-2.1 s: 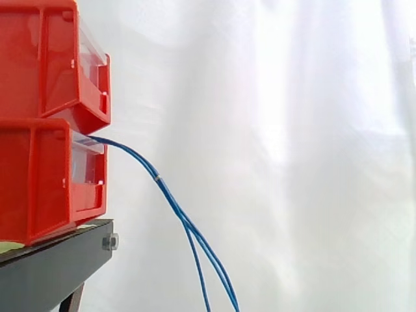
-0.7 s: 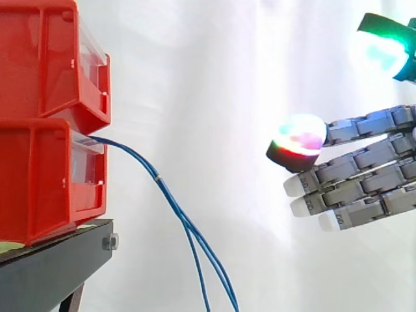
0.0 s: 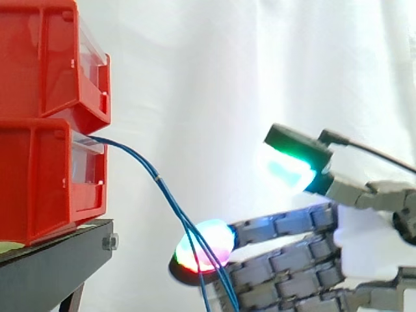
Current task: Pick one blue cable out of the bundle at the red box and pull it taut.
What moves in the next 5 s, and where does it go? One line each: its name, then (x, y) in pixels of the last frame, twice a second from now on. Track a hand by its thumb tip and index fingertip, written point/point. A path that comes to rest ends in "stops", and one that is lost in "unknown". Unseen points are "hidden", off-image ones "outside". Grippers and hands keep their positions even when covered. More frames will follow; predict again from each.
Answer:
blue cable: (180, 209) (180, 209) (180, 208) (179, 208) (187, 206) (188, 206) (191, 207) (193, 206) (199, 204) (222, 194) (250, 179)
tied pair of blue cables: (177, 211) (177, 211) (177, 210) (176, 210) (185, 209) (187, 209) (189, 209) (191, 207) (197, 206) (214, 193) (233, 176)
five-fingered robot hand with glowing fingertips: (274, 171)/(195, 244) (229, 182)/(144, 255) (205, 164)/(125, 233) (194, 138)/(129, 200) (195, 153)/(148, 201) (191, 174)/(157, 205) (189, 186)/(162, 205) (199, 186)/(170, 214) (206, 189)/(181, 217) (210, 173)/(189, 194) (217, 148)/(197, 166)

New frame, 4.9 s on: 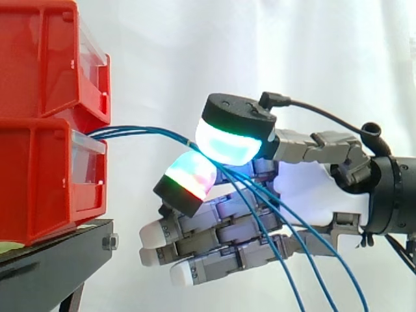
blue cable: (249, 180) (254, 175) (253, 171) (253, 167) (256, 168) (254, 168) (259, 168) (270, 160) (283, 155) (279, 134) (278, 129)
tied pair of blue cables: (231, 177) (239, 173) (187, 195) (173, 202) stops
five-fingered robot hand with glowing fingertips: (215, 148)/(196, 166) (225, 147)/(205, 163) (239, 155)/(209, 160) (232, 143)/(209, 157) (227, 131)/(209, 156) (224, 125)/(208, 155) (221, 130)/(211, 153) (226, 122)/(215, 142) (240, 119)/(229, 139) (274, 118)/(262, 138) (283, 119)/(271, 139)

